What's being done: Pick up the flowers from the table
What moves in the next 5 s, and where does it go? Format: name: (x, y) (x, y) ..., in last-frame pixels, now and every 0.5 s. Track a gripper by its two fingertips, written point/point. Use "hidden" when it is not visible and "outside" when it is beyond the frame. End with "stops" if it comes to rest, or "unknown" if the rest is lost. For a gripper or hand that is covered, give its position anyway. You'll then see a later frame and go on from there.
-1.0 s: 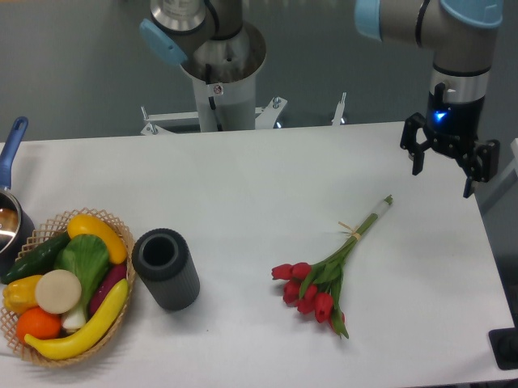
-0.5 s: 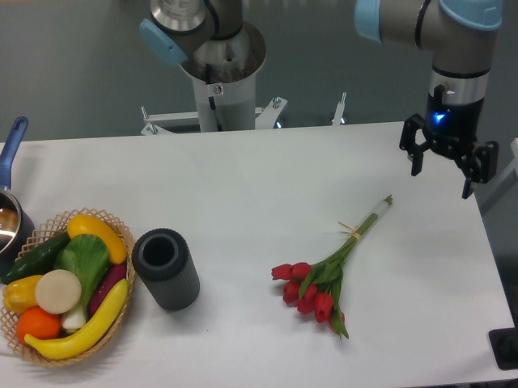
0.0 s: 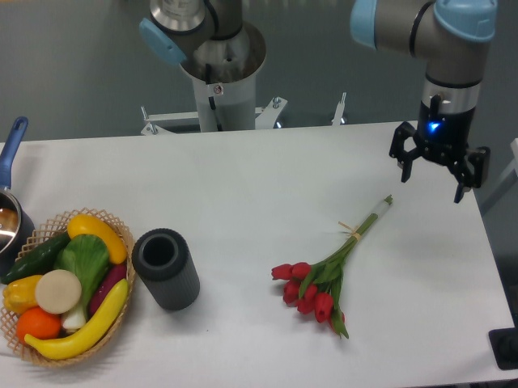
bunch of red tulips: (328, 272) (328, 272) (328, 272) (328, 272) (328, 272) (328, 272) (328, 272) (326, 271) (329, 274) (337, 278) (342, 280)
gripper: (457, 198)/(407, 180) (443, 215)/(393, 197) (412, 231)/(368, 211) (388, 253)/(348, 231) (369, 265)/(332, 241) (359, 266)/(324, 241) (352, 264)/(323, 244) (346, 262)/(330, 251) (344, 262)/(335, 256) (356, 264)/(347, 257) (359, 271)/(347, 264)

